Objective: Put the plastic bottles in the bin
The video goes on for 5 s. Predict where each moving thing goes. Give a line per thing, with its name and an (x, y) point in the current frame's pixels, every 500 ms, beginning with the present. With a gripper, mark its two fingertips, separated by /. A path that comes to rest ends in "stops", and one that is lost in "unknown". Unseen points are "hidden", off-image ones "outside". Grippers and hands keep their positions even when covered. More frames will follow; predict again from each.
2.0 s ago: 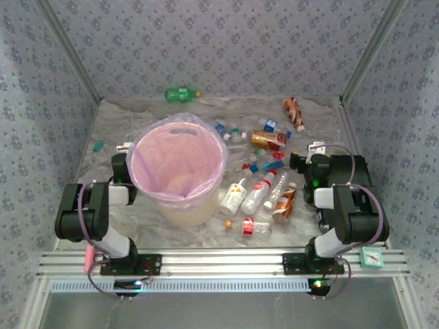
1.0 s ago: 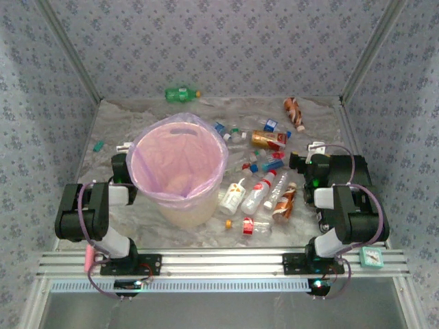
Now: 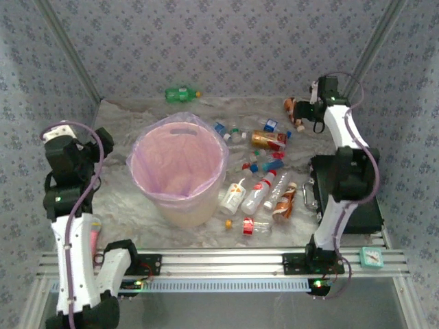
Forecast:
brown coffee bottle with white swirl: (294, 114) (294, 114) (296, 114) (299, 109) (289, 83) (249, 83) (222, 99) (207, 101) (180, 124) (175, 165) (178, 182)
robot's left gripper: (75, 148)/(100, 132) (116, 146)/(137, 138) (134, 154)/(153, 148) (127, 149)/(150, 141) (141, 114)/(160, 107) (196, 97)/(213, 91) (221, 90)/(233, 85) (218, 87)/(229, 84) (169, 109)/(185, 111) (176, 149)/(190, 153) (179, 171)/(192, 176)
robot's right gripper: (298, 113)/(316, 116) (291, 119)/(307, 121) (292, 126)/(304, 128) (296, 126)/(302, 127) (300, 98)/(307, 99) (244, 106)/(251, 104) (227, 126)/(232, 122) (223, 126)/(237, 118) (269, 126)/(292, 125) (280, 154)/(304, 159) (285, 155)/(309, 163)

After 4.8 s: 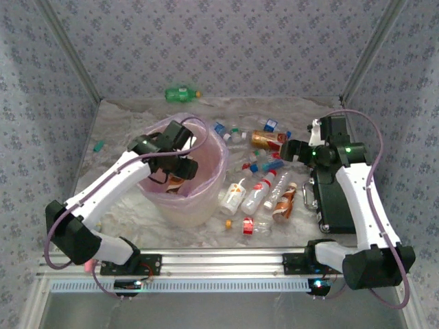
brown coffee bottle with white swirl: (177, 178) (180, 188) (180, 193) hidden hidden hidden hidden hidden hidden hidden hidden
brown Nescafe bottle: (285, 203) (285, 203) (285, 203) (286, 199) (282, 185) (246, 138) (227, 127) (208, 126) (185, 126) (177, 150) (179, 174)
robot's left gripper: (178, 166)/(191, 171) (182, 178)/(194, 182) (181, 178)/(199, 186) (173, 160)/(197, 169) (159, 139)/(187, 147) (201, 118)/(220, 124) (219, 110)/(231, 111) (219, 108)/(226, 108) (189, 95)/(198, 95) (176, 135)/(186, 137) (178, 164)/(187, 165)
robot's right gripper: (284, 153)/(308, 160) (286, 169)/(308, 179) (276, 198)/(296, 206) (277, 207)/(293, 214) (279, 188)/(291, 192) (247, 146)/(257, 140) (220, 146)/(227, 136) (215, 142)/(225, 131) (254, 125)/(276, 120) (275, 162)/(297, 171) (277, 168)/(299, 178)

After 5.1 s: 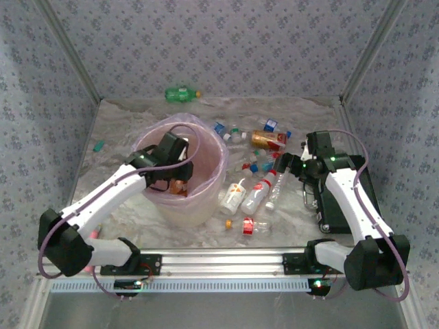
brown Nescafe bottle: (179, 178) (183, 186) (186, 188) stops
clear bottle with white cap: (277, 190) (277, 190) (277, 190) (277, 190) (281, 190) (284, 180) (282, 159) (261, 139) (235, 129) (227, 130) (226, 127)
robot's left gripper: (179, 169)/(188, 170) (184, 178)/(193, 180) (179, 179)/(195, 182) (168, 162)/(192, 165) (159, 148)/(183, 148) (161, 139)/(182, 136) (174, 135)/(192, 132) (200, 131)/(214, 131) (227, 124)/(238, 129) (234, 124)/(240, 126) (233, 122)/(238, 124)
robot's right gripper: (278, 168)/(300, 178) (278, 171)/(300, 181) (273, 188)/(291, 195) (268, 193)/(285, 198) (272, 197)/(284, 201) (276, 193)/(283, 195) (273, 171)/(280, 171) (255, 152)/(261, 149) (227, 145)/(230, 141) (220, 146)/(223, 142) (219, 149)/(229, 135)

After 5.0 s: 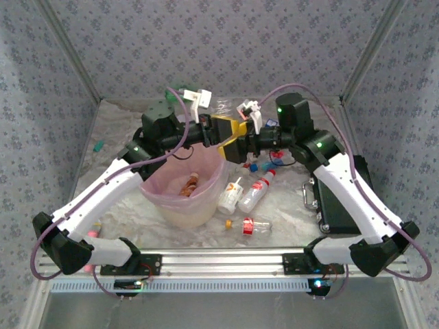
clear bottle with white cap: (226, 127) (199, 117) (180, 151) (178, 173) (178, 183) stops
clear bottle with orange cap and red label: (250, 226) (250, 226) (250, 226) (250, 226) (250, 226) (250, 226) (250, 226) (250, 226) (250, 224) (254, 206) (278, 161)
robot's left gripper: (233, 122)/(238, 124) (206, 111)/(213, 112) (180, 147)/(190, 148) (179, 170)/(189, 173) (183, 177)/(192, 179) (184, 179)/(193, 181) (182, 178)/(196, 182) (174, 163)/(195, 167) (163, 155)/(186, 159) (155, 145)/(179, 149) (178, 122)/(199, 126)
robot's right gripper: (219, 149)/(228, 136) (256, 147)/(272, 139) (266, 164)/(285, 164) (270, 170)/(290, 173) (254, 201)/(270, 186) (262, 227)/(267, 202) (264, 237)/(266, 212) (262, 238)/(263, 215) (262, 232)/(263, 217) (262, 220)/(265, 205) (283, 173)/(296, 165)

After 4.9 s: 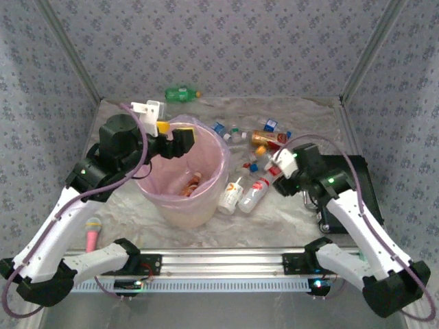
clear bottle with orange cap and red label: (275, 170) (288, 124) (270, 121) (259, 121) (256, 121) (240, 110) (188, 126) (178, 158) (182, 177) (185, 183) (186, 184)
robot's left gripper: (170, 126)/(193, 130) (212, 113)/(226, 115) (244, 111)/(258, 116) (257, 115)/(269, 118) (259, 115)/(268, 117) (250, 108)/(260, 110) (183, 111)/(197, 115) (173, 154)/(188, 157) (180, 170)/(195, 172) (185, 175)/(199, 177) (187, 174)/(201, 175)
robot's right gripper: (277, 182)/(289, 172) (278, 139)/(290, 136) (259, 138)/(268, 135) (248, 140)/(256, 137) (246, 141)/(257, 136) (256, 142)/(272, 135) (271, 141)/(288, 141) (277, 144)/(297, 151) (277, 158)/(297, 168) (271, 173)/(290, 185) (267, 174)/(283, 183)

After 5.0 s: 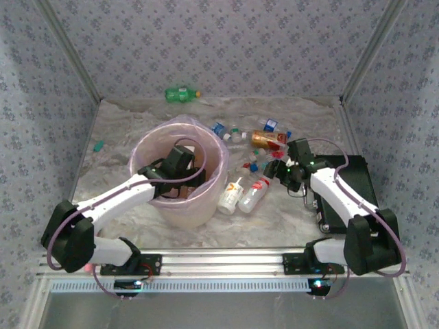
frosted bottle with red cap: (256, 193) (257, 193) (258, 194) (261, 194) (271, 189) (282, 161) (268, 144) (255, 139) (252, 136) (246, 131) (201, 136)
robot's left gripper: (187, 174)/(201, 175) (183, 173)/(199, 175) (175, 155)/(196, 158) (162, 148)/(184, 151) (175, 146)/(196, 150) (202, 135)/(220, 139) (236, 138)/(250, 142) (252, 136)/(264, 139) (255, 134)/(262, 136) (251, 130)/(258, 132) (187, 117)/(195, 118)
robot's right gripper: (267, 174)/(283, 183) (264, 172)/(277, 180) (260, 176)/(273, 183) (265, 178)/(272, 183) (275, 171)/(281, 174) (289, 138)/(294, 141) (267, 115)/(273, 116) (251, 112)/(256, 114) (246, 108)/(259, 111) (274, 104)/(293, 112) (283, 125)/(303, 134)

